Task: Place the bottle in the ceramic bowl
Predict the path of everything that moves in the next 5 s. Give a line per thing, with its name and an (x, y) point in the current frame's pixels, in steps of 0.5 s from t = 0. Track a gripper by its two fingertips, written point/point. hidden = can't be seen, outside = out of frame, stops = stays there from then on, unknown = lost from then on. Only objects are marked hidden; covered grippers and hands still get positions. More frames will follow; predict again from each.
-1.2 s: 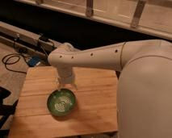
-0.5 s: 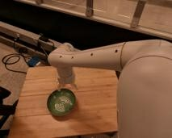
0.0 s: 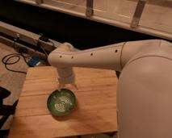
robot's right gripper: (61, 92)/(77, 90) (56, 82)/(72, 79) (55, 75)/(70, 71) (57, 75)/(71, 71) (59, 78)/(72, 75) (56, 79)/(70, 76) (53, 80)/(67, 78) (54, 81)/(67, 78) (55, 82)/(68, 80) (57, 83)/(64, 82) (59, 80)/(60, 80)

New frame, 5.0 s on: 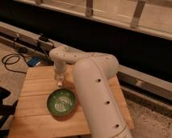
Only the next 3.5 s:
small white bottle: (61, 75) (59, 68) (63, 79) (66, 88) (62, 93) (62, 95) (63, 96) (63, 99)
robot's right gripper: (59, 80)/(60, 80) (59, 72)/(60, 72) (69, 80)/(70, 80) (66, 92)/(67, 92) (62, 98)/(64, 98) (56, 99)/(70, 97) (53, 98)/(73, 97) (53, 99)/(73, 97)

